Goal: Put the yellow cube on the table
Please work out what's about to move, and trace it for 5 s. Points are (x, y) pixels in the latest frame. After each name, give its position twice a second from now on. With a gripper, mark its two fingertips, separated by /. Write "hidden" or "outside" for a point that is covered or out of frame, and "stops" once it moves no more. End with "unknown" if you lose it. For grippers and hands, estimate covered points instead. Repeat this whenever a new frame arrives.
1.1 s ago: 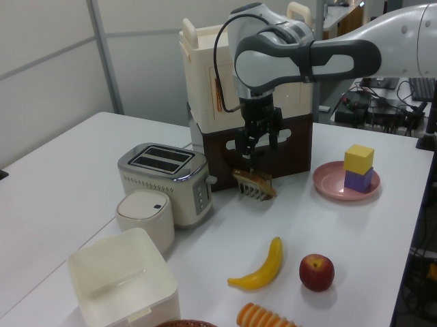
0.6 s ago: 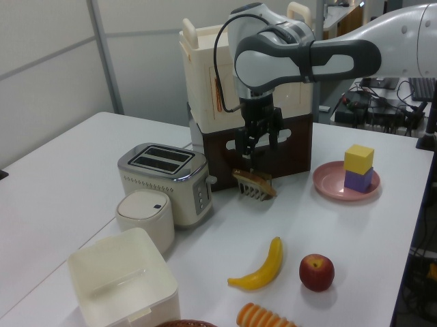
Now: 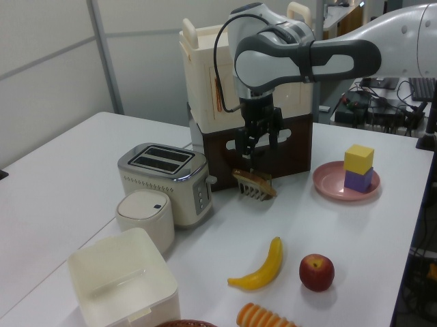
yellow cube: (358, 159) (358, 159) (358, 159) (358, 159) (358, 159) (358, 159) (358, 159) (359, 159) (352, 159) (322, 165) (273, 199)
gripper: (273, 149)/(251, 165) (273, 150)/(251, 165) (273, 154)/(251, 170) (274, 165)/(254, 182) (277, 166)/(257, 184) (323, 128)/(305, 144) (361, 129)/(347, 145) (371, 144)/(359, 160) (370, 151)/(361, 165) (340, 158)/(332, 168) (280, 196)/(269, 206)

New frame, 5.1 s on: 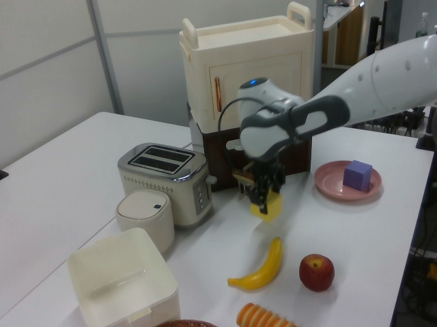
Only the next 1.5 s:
yellow cube: (266, 205) (263, 220) stops
gripper: (276, 201)/(265, 211) (273, 213)/(257, 229) (272, 171)/(252, 186) (293, 129)/(270, 141)

